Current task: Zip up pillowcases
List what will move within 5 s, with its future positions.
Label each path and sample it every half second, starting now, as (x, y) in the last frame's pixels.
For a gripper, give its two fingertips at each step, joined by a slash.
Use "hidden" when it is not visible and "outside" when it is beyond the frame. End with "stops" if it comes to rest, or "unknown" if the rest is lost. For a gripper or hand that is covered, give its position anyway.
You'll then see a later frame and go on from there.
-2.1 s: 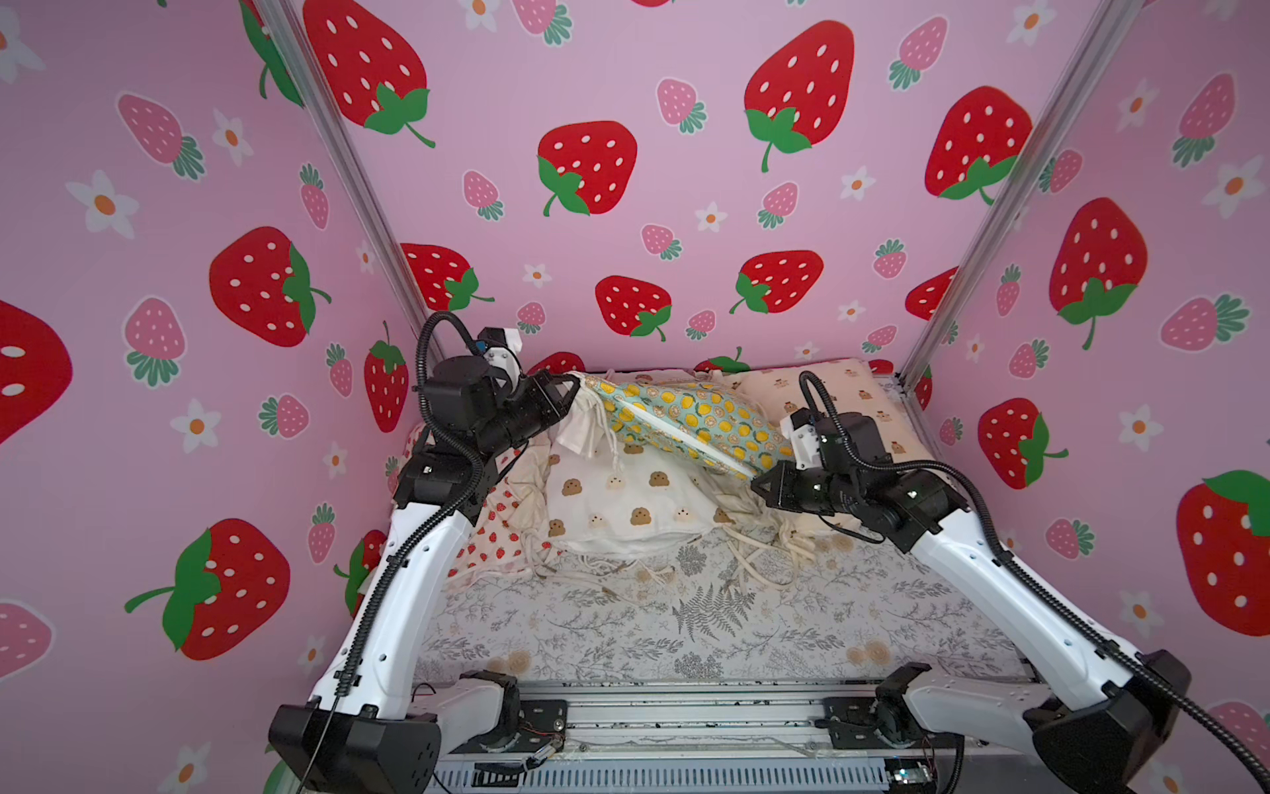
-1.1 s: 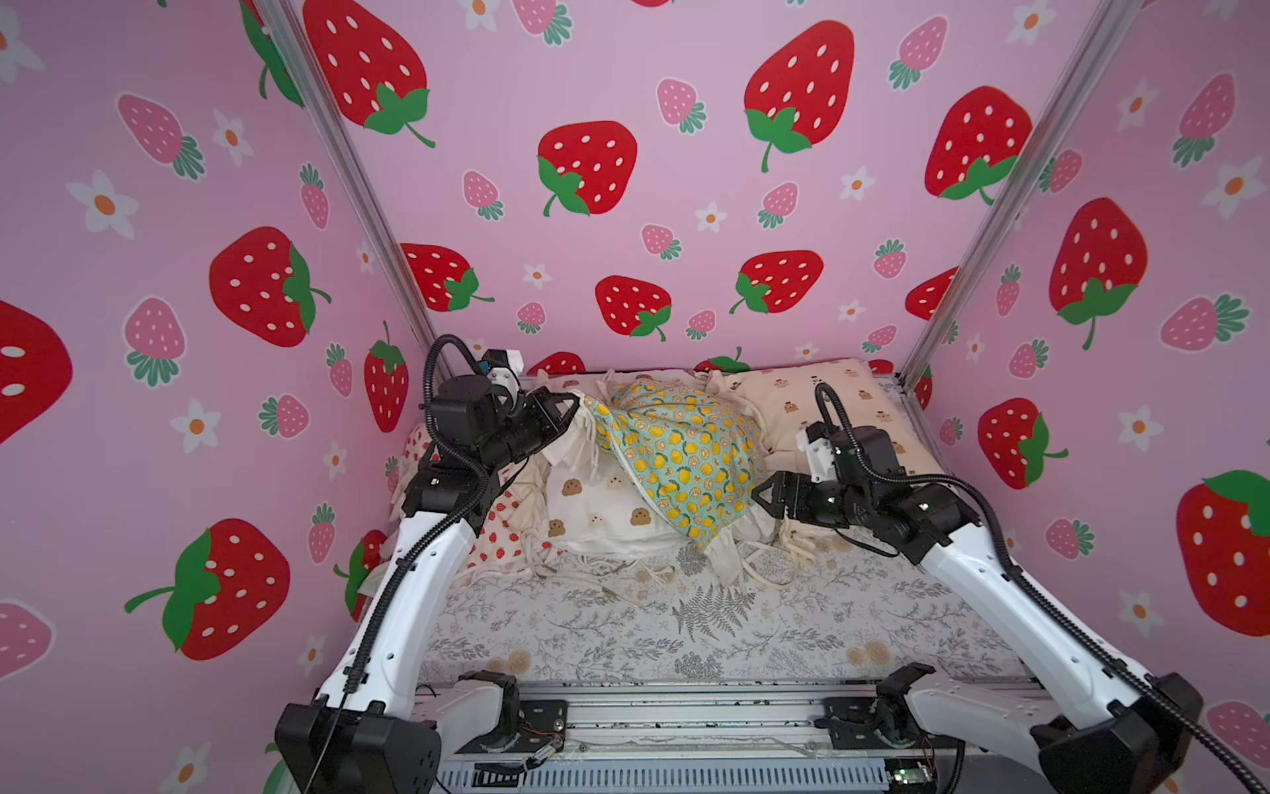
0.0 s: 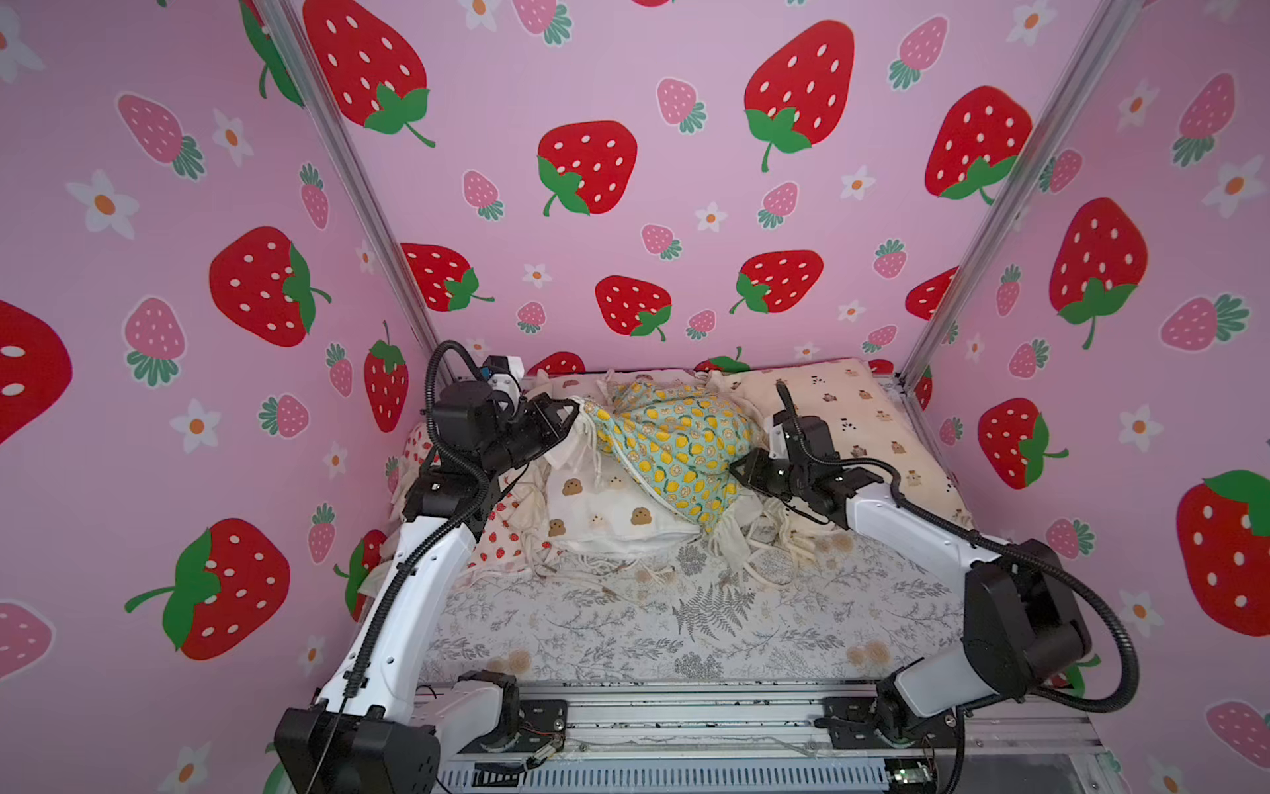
lemon-print pillow: (683, 449) (733, 420) (833, 457) (837, 459) (849, 463) stops
robot's left gripper: (580, 404)/(580, 404) (662, 421)/(662, 421) (762, 483)/(773, 482) (699, 450)/(735, 449) (591, 473)/(632, 465) (542, 527)/(576, 509) (536, 530)/(562, 509) (534, 550)/(555, 530) (542, 536)/(553, 523) (549, 530)/(552, 527) (553, 521)/(553, 521)
robot's right gripper: (731, 467)/(738, 471) (823, 355)/(825, 355) (868, 446)/(895, 458) (865, 445)/(918, 468) (791, 479)/(846, 485) (754, 497)/(805, 500) (790, 480)/(840, 486) (743, 487)/(795, 483) (702, 518)/(738, 513) (691, 516)/(719, 511) (694, 499)/(702, 497)

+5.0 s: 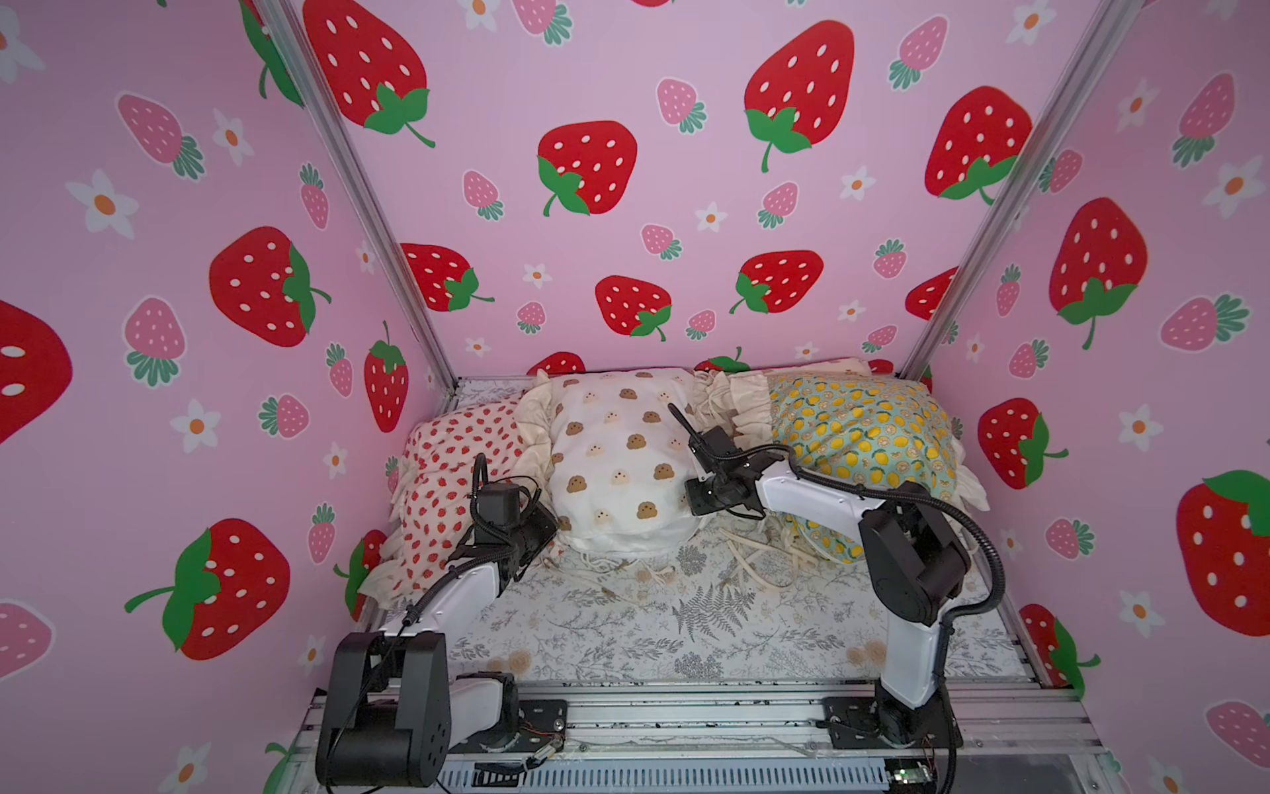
robot's left gripper: (553, 521)/(553, 521) (561, 491)/(561, 491) (607, 486)/(608, 485) stops
robot's right gripper: (694, 499)/(702, 497) (720, 432)/(726, 431) (737, 447)/(746, 446) (668, 498)/(688, 497) (632, 501)/(648, 504) (627, 509)/(637, 512) stops

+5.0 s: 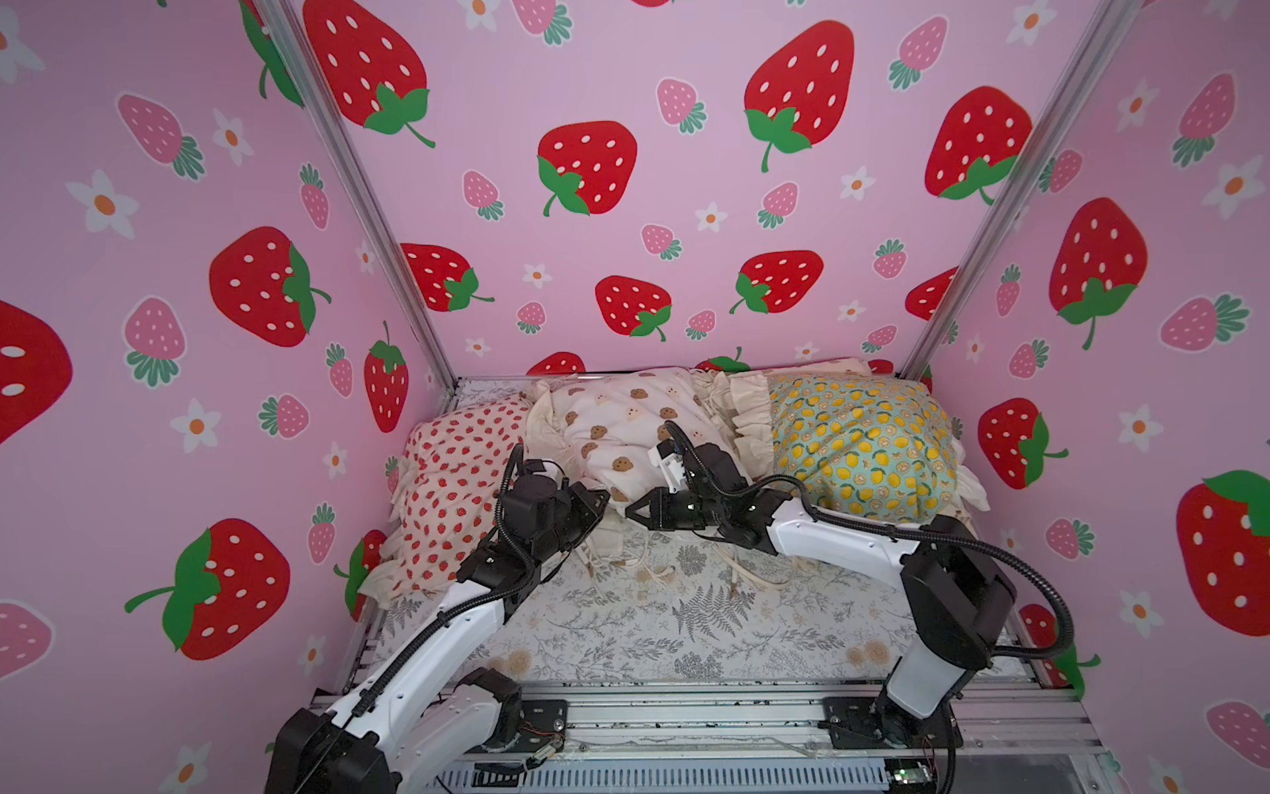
cream pillow with brown print: (635, 441) (634, 442) (631, 441) (629, 437) (629, 437) (626, 440) (620, 447) (618, 452) (631, 446) (669, 425) (726, 433)
robot's left gripper: (607, 495)/(608, 494) (603, 495)/(604, 495) (578, 476)/(578, 476) (550, 455)/(551, 455) (543, 456)/(544, 456) (541, 454)/(541, 453) (540, 469)/(540, 469) (542, 479)/(542, 478) (544, 483)/(544, 483) (605, 500)/(605, 499) (649, 507)/(660, 502)
robot's right gripper: (627, 513)/(628, 513) (646, 526)/(647, 526) (676, 518)/(678, 518) (730, 511)/(732, 511) (737, 506)/(738, 506) (724, 501)/(746, 502) (701, 486)/(734, 491) (679, 498)/(698, 500) (686, 480)/(688, 480) (725, 384)/(726, 384) (769, 435)/(783, 433)

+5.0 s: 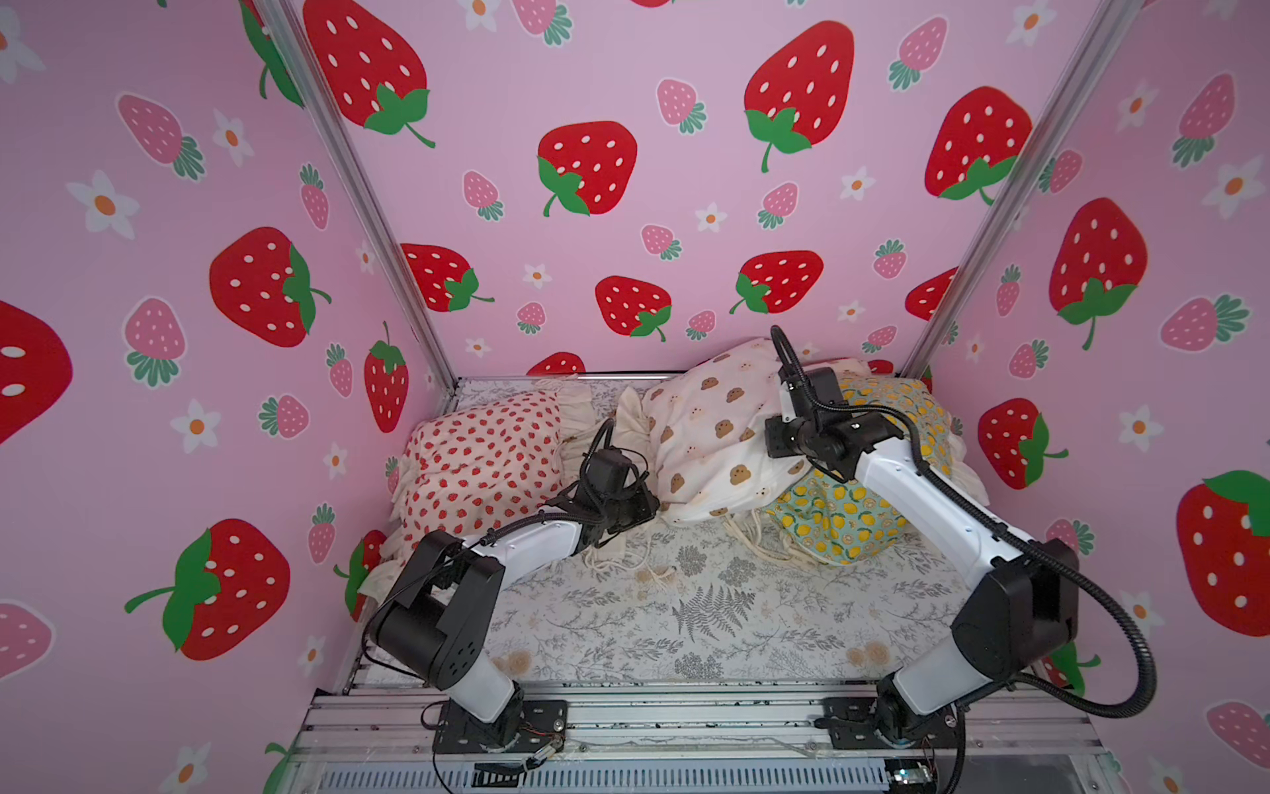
red strawberry-print pillow: (480, 490) (480, 490) (481, 490) (485, 486) (487, 483) (488, 478) (488, 478) (490, 478) (491, 478) (499, 473) (545, 487)
robot's left gripper: (652, 505)/(659, 502) (584, 501)/(623, 491) (544, 522)/(578, 508) (557, 528)/(578, 518) (557, 520)/(568, 514) (564, 492)/(566, 491) (563, 475)/(565, 474) (566, 496)/(582, 487) (576, 496)/(579, 494) (571, 434)/(571, 434) (609, 405)/(609, 405)
robot's right gripper: (770, 432)/(780, 431) (756, 435)/(798, 429) (683, 518)/(725, 503) (670, 518)/(712, 504) (666, 521)/(710, 508) (666, 521)/(710, 507) (658, 487)/(703, 474) (696, 504)/(742, 493) (704, 502)/(750, 491) stops

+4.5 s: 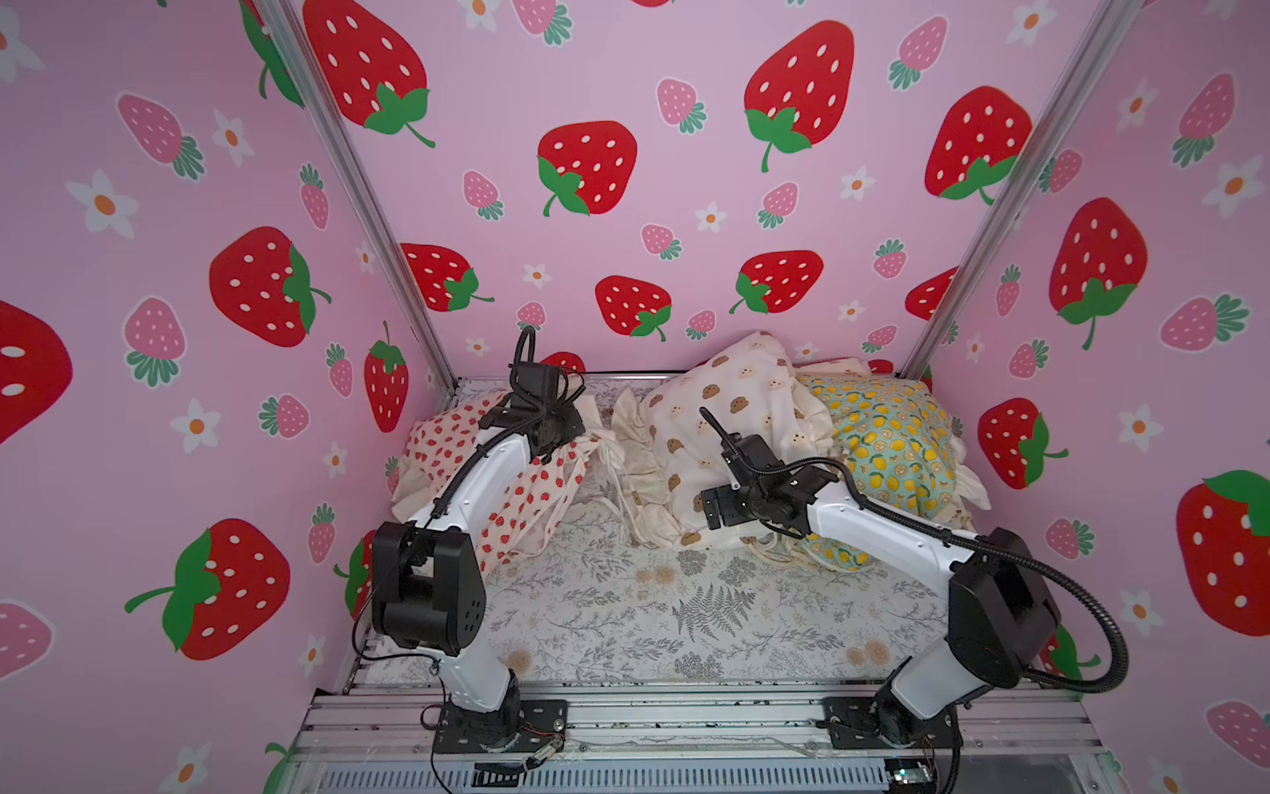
cream pillow with brown print: (722, 439) (725, 439) (727, 439) (730, 439) (730, 439) (730, 439) (732, 437) (735, 433) (737, 425) stops
red strawberry-print pillow: (500, 472) (548, 489) (576, 496) (574, 490) (575, 488) (577, 488) (577, 485) (576, 480) (573, 473) stops
robot's left gripper: (570, 428)/(570, 428) (618, 409)/(618, 409) (625, 473)/(655, 465) (570, 557)/(602, 542) (562, 598)/(587, 581) (565, 611)/(589, 594) (574, 599)/(581, 594) (582, 555)/(583, 555) (588, 536)/(589, 536) stops
robot's right gripper: (706, 506)/(753, 495) (708, 499)/(754, 488) (712, 496)/(759, 485) (672, 486)/(715, 469) (670, 479)/(693, 469) (688, 478)/(702, 473) (691, 484)/(705, 479) (695, 480)/(716, 473) (642, 527)/(661, 515) (621, 548)/(637, 540) (610, 551)/(625, 544)

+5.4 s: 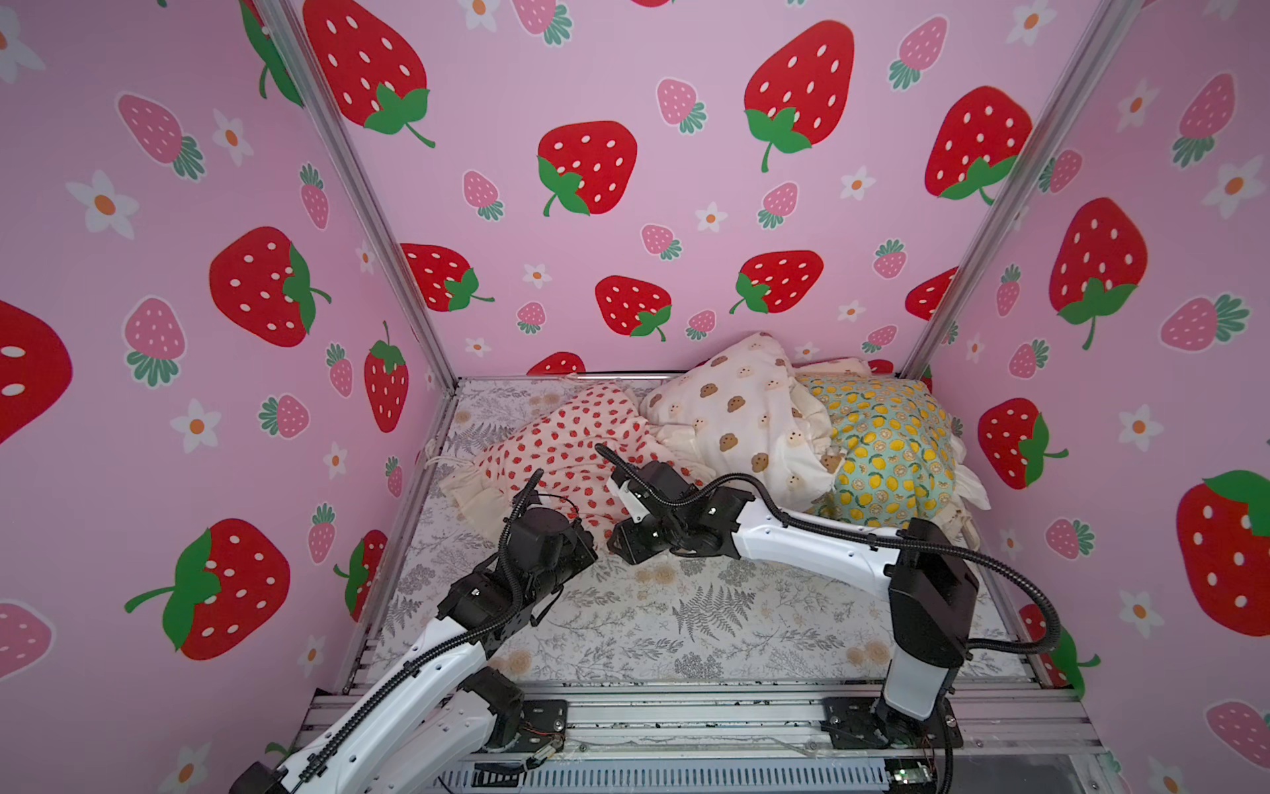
red strawberry-print pillow: (569, 470) (569, 470) (569, 470) (569, 470) (569, 470) (566, 468) (558, 466) (554, 468) (550, 468) (552, 484) (548, 530)
robot's left gripper: (591, 536)/(591, 536) (590, 536)/(591, 536) (591, 536)/(591, 536) (589, 537)/(589, 537) (582, 540)/(582, 539) (560, 529)/(560, 529) (527, 504)/(527, 504) (492, 483)/(492, 483) (466, 480)/(466, 480) (485, 516)/(493, 506) (462, 540)/(501, 501)
robot's right gripper: (607, 548)/(620, 542) (609, 552)/(619, 547) (609, 546)/(616, 543) (613, 543)/(615, 543) (613, 542)/(615, 541) (609, 547)/(610, 546) (612, 546)/(613, 545) (631, 537)/(632, 537) (659, 526)/(660, 526) (657, 530)/(664, 528) (698, 488)/(748, 473)

